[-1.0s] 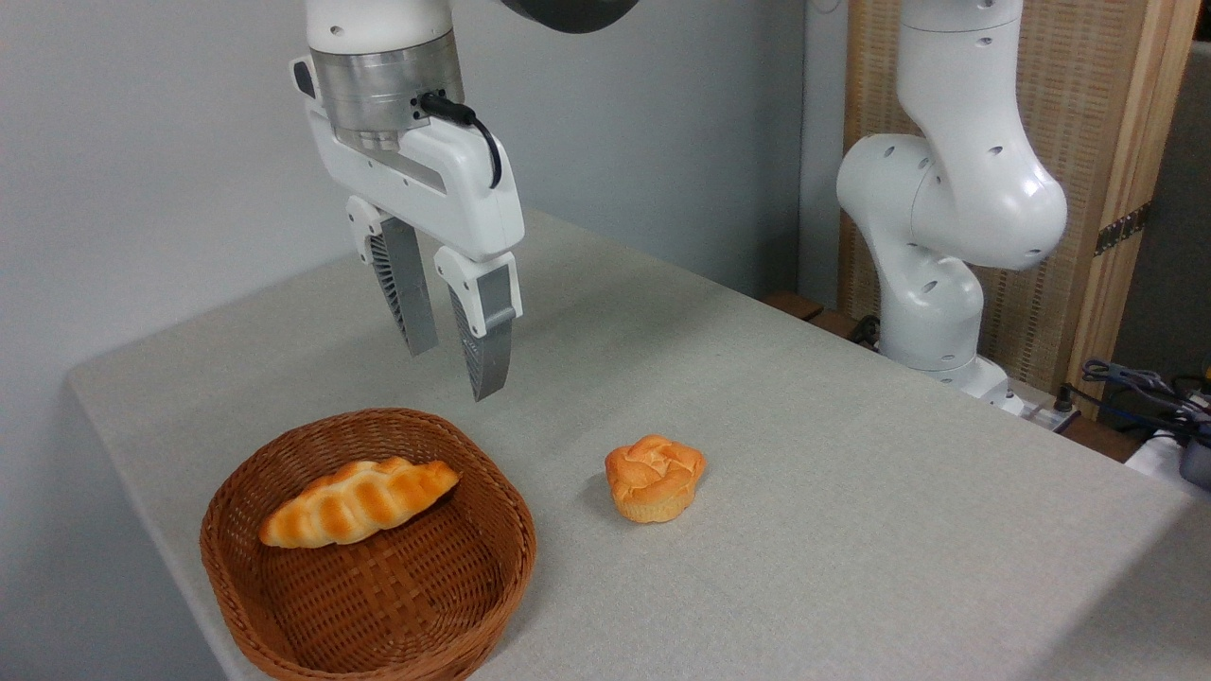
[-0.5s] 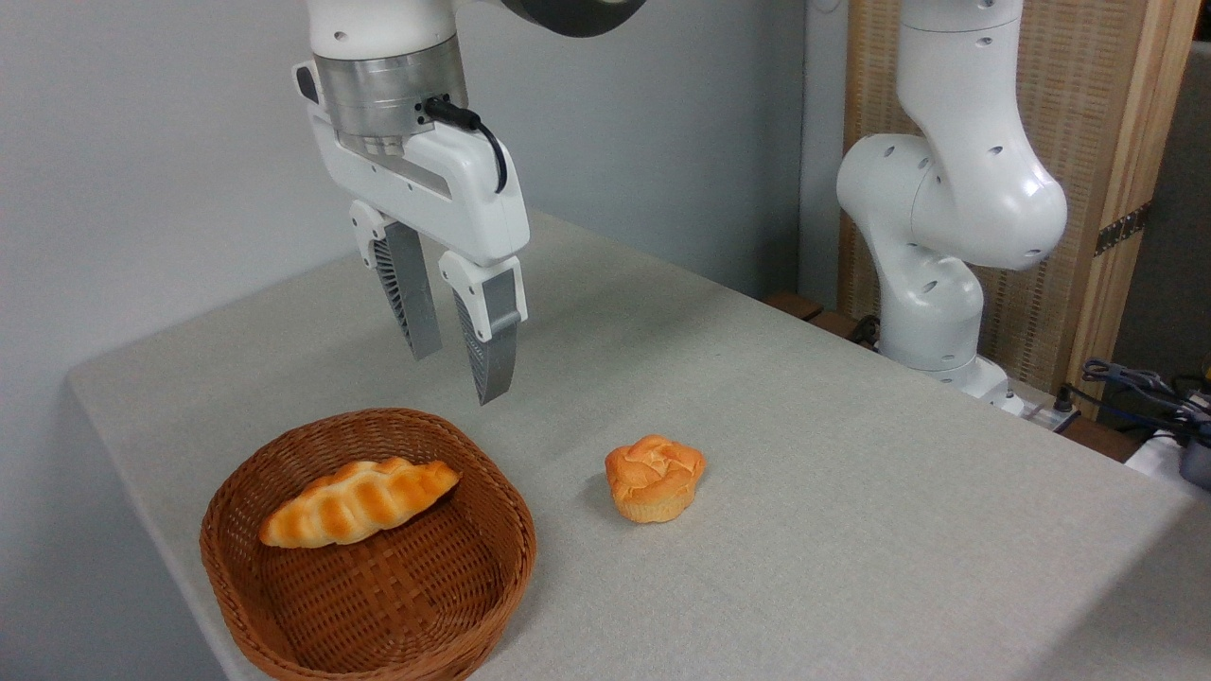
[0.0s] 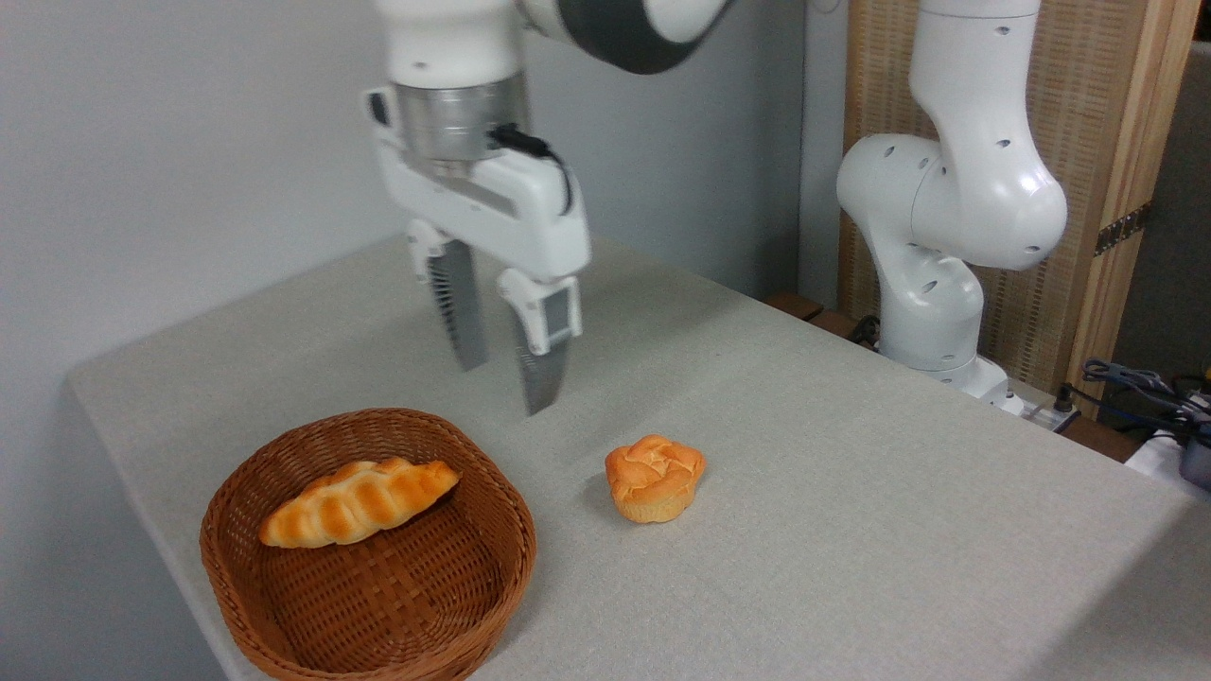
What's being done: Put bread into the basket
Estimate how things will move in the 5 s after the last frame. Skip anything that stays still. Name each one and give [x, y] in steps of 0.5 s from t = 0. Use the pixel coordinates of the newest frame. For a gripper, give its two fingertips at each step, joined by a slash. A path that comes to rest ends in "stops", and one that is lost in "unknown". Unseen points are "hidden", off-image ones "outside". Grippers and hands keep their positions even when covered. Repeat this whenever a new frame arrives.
round braided bread roll: [655, 479] [655, 479] [655, 479] [655, 479] [655, 479] [656, 477] [627, 470] [462, 475] [371, 511] [384, 585] [384, 585]
white gripper with grey fingers: [475, 365]/[541, 409] [571, 396]/[624, 442] [645, 428]/[689, 479] [640, 452]/[674, 496] [638, 454]/[670, 496] [640, 453]/[669, 491] [617, 451]/[635, 474] [455, 457]/[472, 480] [367, 480]/[380, 511] [350, 484]/[361, 535] [380, 392]/[430, 456]

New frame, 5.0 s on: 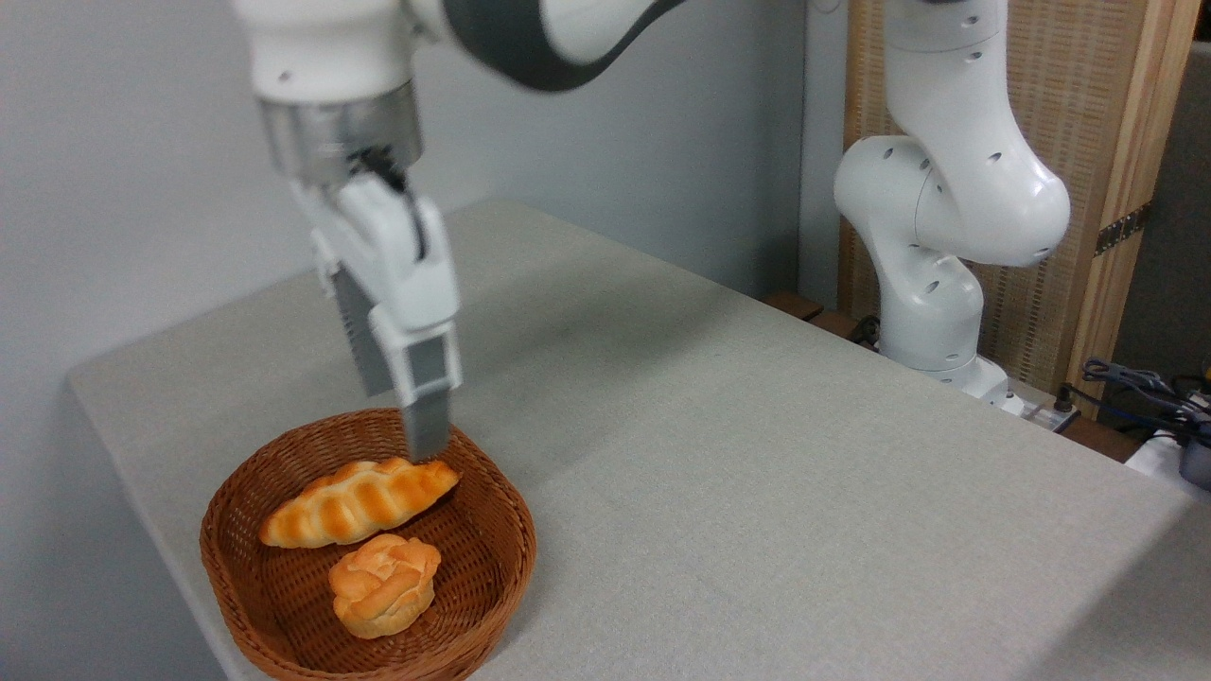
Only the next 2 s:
white gripper with grey fingers: [380, 392]/[430, 456] [466, 356]/[532, 407] [468, 354]/[535, 401] [470, 352]/[538, 395] [471, 350]/[541, 390]

